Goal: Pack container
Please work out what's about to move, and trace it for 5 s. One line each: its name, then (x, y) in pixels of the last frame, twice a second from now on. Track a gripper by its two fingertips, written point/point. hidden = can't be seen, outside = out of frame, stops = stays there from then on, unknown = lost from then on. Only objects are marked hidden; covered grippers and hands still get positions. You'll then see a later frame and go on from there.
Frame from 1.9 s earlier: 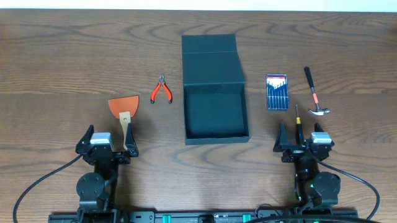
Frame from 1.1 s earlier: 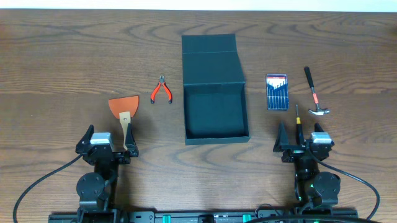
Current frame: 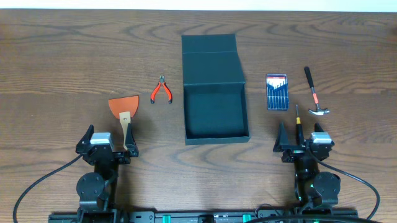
right gripper: (282, 123)/(317, 123) (282, 123)/(317, 123) (282, 123)/(317, 123) (291, 117)/(330, 115) (293, 87)/(333, 86) (286, 72)/(325, 72) (276, 77)/(311, 77) (271, 82)/(305, 83) (264, 82)/(299, 84) stops

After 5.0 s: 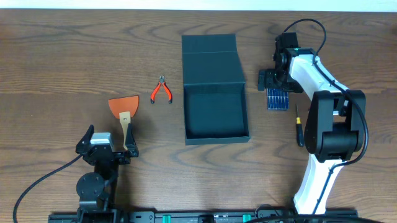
right gripper: (262, 83)/(296, 84) (265, 86)/(299, 88) (267, 88)/(301, 90) (268, 87)/(301, 89) (265, 86)/(298, 88) (262, 86)/(295, 87) (262, 86)/(295, 87) (262, 87)/(294, 88) (264, 88)/(291, 90) (265, 89)/(288, 90) (265, 89)/(287, 90)

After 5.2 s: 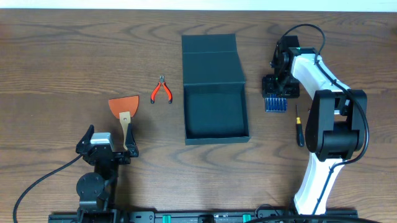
blue precision screwdriver set case: (276, 94) (278, 91) (282, 72) (275, 61) (253, 71) (225, 88) (218, 96) (219, 100) (221, 108) (227, 112) (227, 112)
right gripper: (265, 89)/(287, 90) (267, 86)/(289, 86) (270, 67)/(293, 67) (264, 56)/(287, 55) (240, 67)/(264, 64) (212, 84)/(235, 80) (205, 92)/(228, 88) (206, 95)/(230, 93) (209, 104)/(232, 102) (215, 107)/(237, 106) (215, 107)/(237, 106)

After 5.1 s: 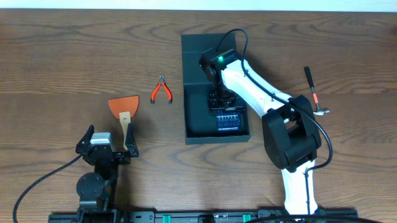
right gripper: (215, 107)/(238, 106) (211, 107)/(242, 106) (211, 105)/(242, 103) (215, 73)/(251, 70) (273, 59)/(310, 59) (308, 60)/(345, 62) (318, 76)/(354, 79) (318, 102)/(354, 104) (315, 103)/(347, 104) stops

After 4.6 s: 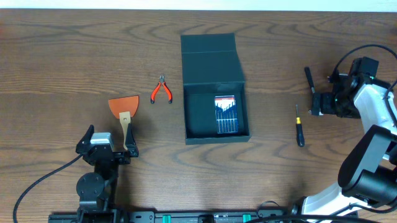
right gripper: (316, 105)/(348, 107) (315, 104)/(348, 107) (314, 103)/(346, 106) (313, 102)/(343, 104) (309, 101)/(339, 103) (307, 102)/(336, 103) (306, 102)/(336, 103) (306, 102)/(335, 103) (307, 102)/(334, 103) (309, 102)/(330, 103) (311, 102)/(325, 103)

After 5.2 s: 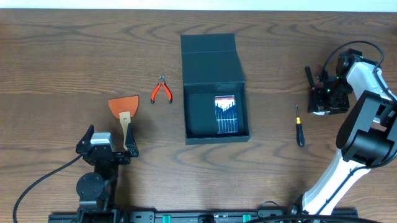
small claw hammer with black and red handle: (315, 92) (315, 92) (303, 82) (298, 61) (266, 66) (235, 71) (216, 83) (211, 90) (208, 96) (210, 103) (210, 105)
right gripper: (313, 102)/(323, 103) (313, 102)/(321, 102) (302, 92)/(310, 93) (298, 72)/(306, 72) (269, 77)/(276, 76) (240, 83)/(247, 79) (221, 95)/(228, 90) (217, 101)/(224, 97) (215, 106)/(221, 101) (215, 112)/(222, 108) (216, 114)/(222, 109)

